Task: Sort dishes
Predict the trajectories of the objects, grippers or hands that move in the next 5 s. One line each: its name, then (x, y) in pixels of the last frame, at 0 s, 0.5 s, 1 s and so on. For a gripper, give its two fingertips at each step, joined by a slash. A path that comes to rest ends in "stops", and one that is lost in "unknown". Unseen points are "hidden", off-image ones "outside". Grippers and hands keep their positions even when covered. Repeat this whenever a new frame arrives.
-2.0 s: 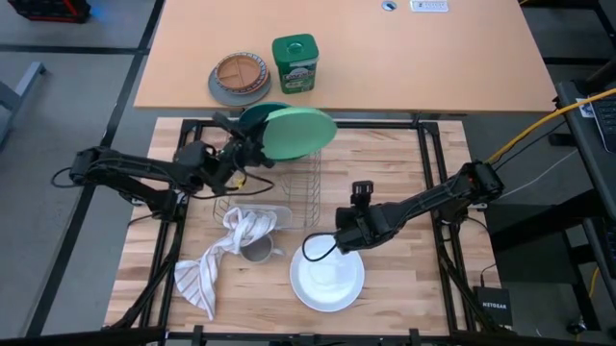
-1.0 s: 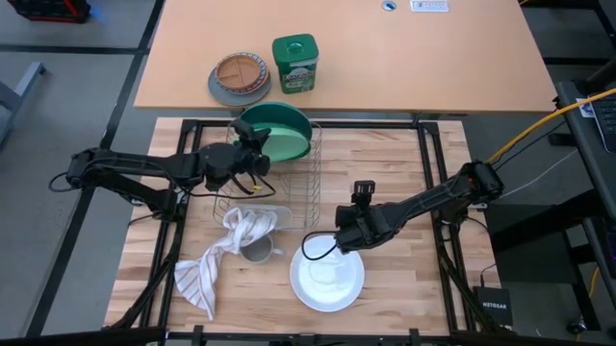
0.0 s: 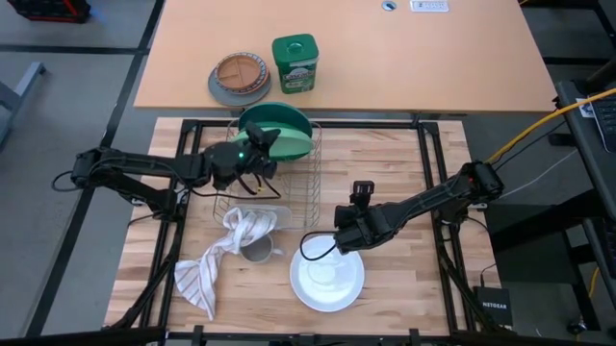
robot's left gripper: (279, 130)/(279, 130) (284, 132)/(284, 132) (286, 136)/(286, 136) (284, 138)/(284, 138) (281, 143)/(280, 143) (280, 136)/(281, 142) (284, 143)/(284, 152) (292, 153)/(293, 163) (293, 182)/(294, 193) (291, 203)/(292, 214) (298, 226)/(298, 237)
robot's right gripper: (349, 206)/(350, 197) (349, 206)/(350, 197) (349, 206)/(350, 197) (349, 206)/(350, 197) (348, 207)/(349, 197) (348, 210)/(349, 200) (347, 212)/(348, 202) (351, 227)/(352, 217) (366, 259)/(364, 249) (370, 286)/(365, 276) (363, 301)/(358, 291)

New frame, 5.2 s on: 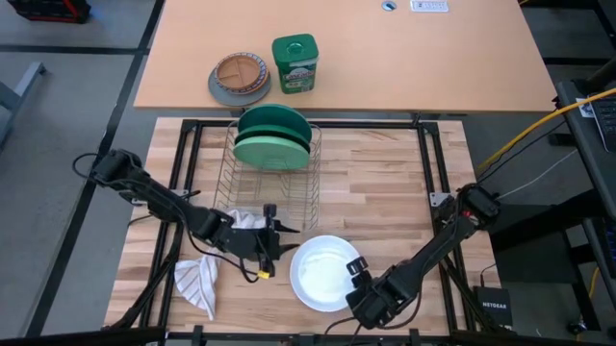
white plate: (327, 273) (326, 269) (331, 260) (334, 262) (340, 260) (348, 256) (340, 257) (334, 240) (331, 244) (322, 241) (313, 237)
robot's left gripper: (300, 232)/(300, 243) (300, 234)/(300, 245) (300, 234)/(300, 245) (302, 234)/(302, 245) (305, 234)/(305, 245) (305, 236)/(305, 248) (303, 243)/(303, 256) (296, 258)/(295, 271) (295, 231)/(297, 244) (299, 218)/(302, 229) (293, 204)/(298, 215)
robot's right gripper: (359, 297)/(354, 287) (355, 292)/(351, 285) (350, 288)/(349, 285) (349, 292)/(349, 290) (356, 288)/(356, 287) (364, 280)/(363, 279) (357, 280)/(356, 279) (353, 264)/(352, 263) (348, 272)/(348, 270) (336, 276)/(336, 275) (333, 263)/(332, 262)

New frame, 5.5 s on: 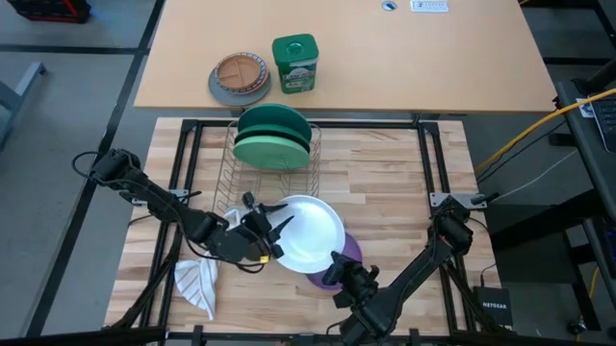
white plate: (304, 234) (303, 234) (303, 235) (305, 239) (307, 240) (302, 231) (305, 232) (311, 225) (294, 183) (272, 165) (257, 159)
robot's left gripper: (288, 206)/(294, 216) (282, 197)/(288, 206) (282, 197)/(288, 206) (287, 205)/(289, 208) (289, 208)/(290, 209) (288, 207)/(288, 207) (288, 209)/(289, 209) (291, 202)/(291, 202) (282, 169)/(282, 169) (258, 145)/(258, 145) (251, 142)/(251, 142)
robot's right gripper: (334, 252)/(333, 252) (334, 252)/(333, 252) (331, 250)/(330, 250) (332, 251)/(331, 251) (338, 254)/(335, 254) (342, 257)/(338, 256) (343, 259)/(340, 257) (362, 278)/(359, 274) (360, 276)/(358, 272) (345, 243)/(343, 239) (342, 205)/(340, 200)

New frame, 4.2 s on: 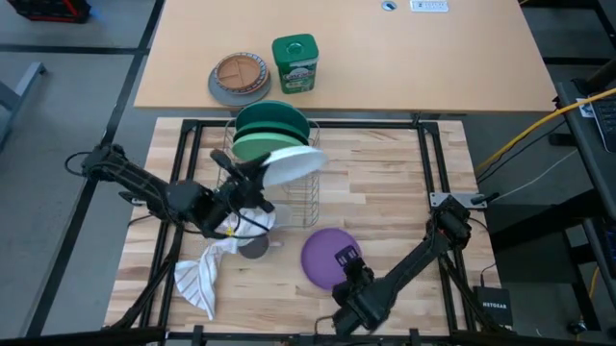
white plate: (288, 166) (262, 164) (254, 155) (257, 149) (260, 152) (263, 156) (266, 159) stops
robot's left gripper: (270, 154)/(270, 154) (254, 148)/(254, 148) (255, 140)/(255, 140) (263, 134)/(263, 134) (275, 137)/(275, 137) (279, 148)/(279, 149) (281, 147)/(279, 153) (286, 146)/(284, 156) (285, 155)/(284, 165) (279, 191)/(280, 202) (280, 235)/(280, 246)
robot's right gripper: (354, 266)/(352, 263) (342, 226)/(340, 222) (342, 195)/(341, 190) (346, 174)/(344, 170) (343, 162)/(342, 158) (342, 162)/(341, 158) (342, 162)/(341, 158) (342, 162)/(341, 158) (349, 169)/(348, 165) (343, 197)/(342, 194) (348, 233)/(347, 228)

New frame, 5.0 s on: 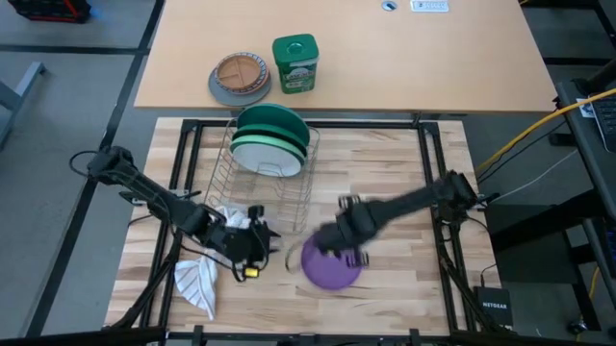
purple plate: (331, 259) (331, 259) (331, 259) (331, 259) (331, 259) (334, 258) (338, 260) (347, 277) (339, 269) (326, 254) (325, 259)
robot's left gripper: (280, 235)/(280, 246) (297, 268)/(295, 279) (295, 278)/(292, 290) (293, 280)/(291, 291) (293, 280)/(290, 291) (293, 280)/(290, 292) (293, 281)/(290, 292) (292, 282)/(289, 293) (283, 286)/(279, 299) stops
robot's right gripper: (348, 233)/(347, 228) (345, 301)/(344, 295) (342, 310)/(341, 305) (340, 300)/(339, 288) (338, 297)/(337, 282) (337, 291)/(336, 280) (340, 291)/(340, 290) (355, 314)/(355, 313) (351, 304)/(351, 304) (344, 286)/(344, 286) (346, 279)/(346, 278)

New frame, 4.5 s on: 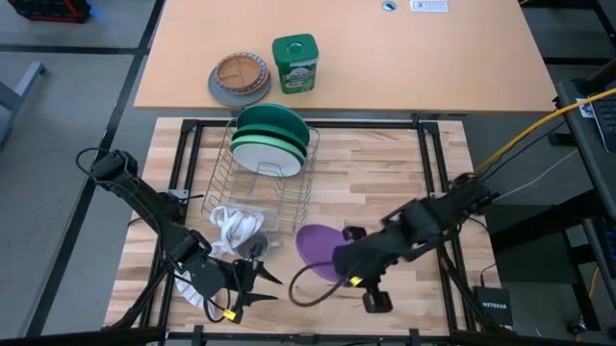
purple plate: (326, 254) (325, 259) (323, 263) (324, 243) (327, 207) (316, 195) (311, 196) (306, 196) (305, 190) (304, 183) (294, 174)
robot's left gripper: (281, 285)/(278, 298) (282, 285)/(278, 298) (284, 286)/(280, 300) (274, 256)/(270, 270) (292, 197)/(295, 209) (291, 172)/(296, 183) (287, 168)/(292, 178) (283, 172)/(288, 181) (287, 178)/(287, 179) (289, 171)/(290, 171) (276, 149)/(276, 150)
robot's right gripper: (344, 286)/(344, 286) (346, 279)/(346, 278) (355, 303)/(355, 302) (344, 275)/(344, 274) (341, 235)/(341, 234) (334, 219)/(334, 219) (334, 218)/(334, 218) (331, 217)/(330, 217) (325, 220)/(325, 220) (325, 230)/(322, 226) (346, 228)/(346, 221)

